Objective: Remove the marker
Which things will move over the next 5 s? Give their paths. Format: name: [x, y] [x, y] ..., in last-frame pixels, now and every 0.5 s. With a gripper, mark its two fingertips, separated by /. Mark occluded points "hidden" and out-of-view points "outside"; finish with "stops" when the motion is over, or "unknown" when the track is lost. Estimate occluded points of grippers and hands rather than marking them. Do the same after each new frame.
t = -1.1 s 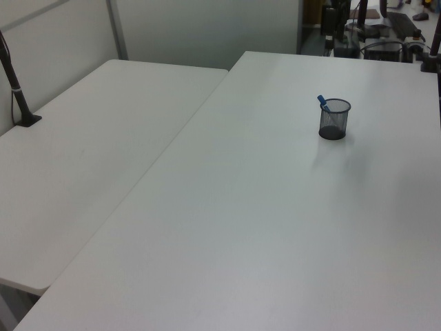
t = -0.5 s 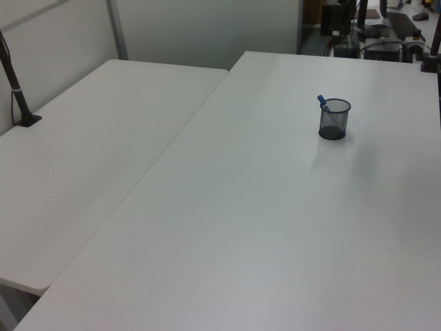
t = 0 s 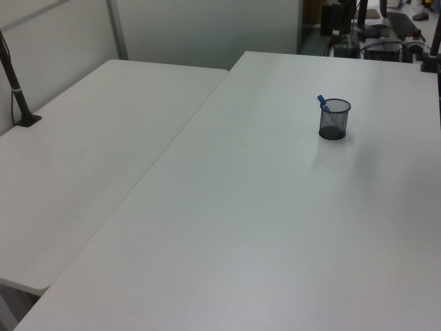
blue and white marker: [329, 114] [329, 114] [329, 114] [329, 114] [329, 114] [329, 114] [329, 114] [329, 114] [329, 114] [324, 97] [317, 73]
gripper: [345, 34]/[336, 43] [345, 34]/[336, 44] [345, 35]/[336, 45] [339, 46]/[332, 56] [333, 69]/[327, 78] [329, 83]/[324, 93] [324, 92]/[319, 101] [323, 97]/[319, 104] [321, 100]/[320, 102] [315, 74]/[313, 76] [312, 46]/[311, 49]

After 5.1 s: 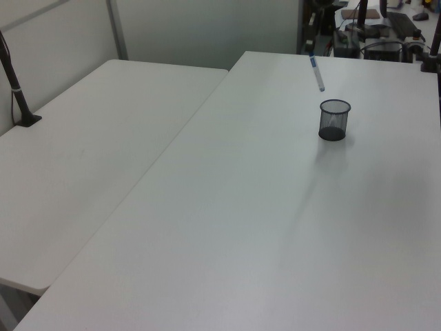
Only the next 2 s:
blue and white marker: [316, 69] [304, 112] [315, 151] [325, 163] [325, 163]
gripper: [310, 50]/[308, 52] [295, 92]/[293, 94] [303, 142]/[303, 145] [307, 154]/[306, 163] [303, 90]/[297, 106]

